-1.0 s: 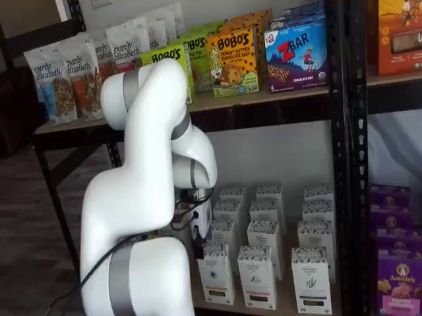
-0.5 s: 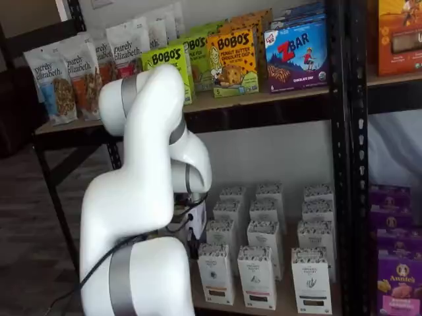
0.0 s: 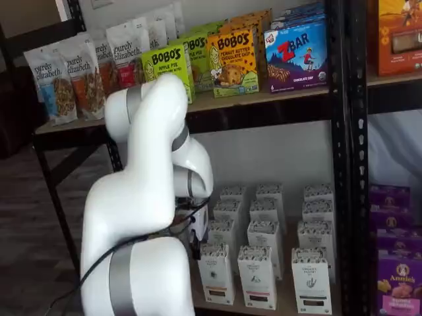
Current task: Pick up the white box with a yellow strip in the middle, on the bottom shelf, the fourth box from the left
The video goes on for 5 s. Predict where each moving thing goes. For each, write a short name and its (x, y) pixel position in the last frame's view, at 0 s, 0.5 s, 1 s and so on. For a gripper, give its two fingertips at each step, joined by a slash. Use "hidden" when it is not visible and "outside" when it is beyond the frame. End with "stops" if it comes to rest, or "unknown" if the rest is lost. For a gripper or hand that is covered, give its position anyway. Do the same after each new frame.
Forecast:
white box with yellow strip: (216, 275) (216, 275) (216, 275) (216, 275) (216, 275) (216, 275) (216, 275) (216, 275) (214, 275) (211, 277) (207, 280)
gripper: (197, 252)/(204, 233) (203, 253)/(209, 235) (207, 254)/(213, 236) (209, 258)/(215, 240) (210, 261)/(216, 243) (211, 261)/(215, 246) (211, 261)/(215, 247) (211, 260)/(215, 248) (210, 261)/(214, 250) (206, 262)/(210, 252) (201, 267)/(205, 256)

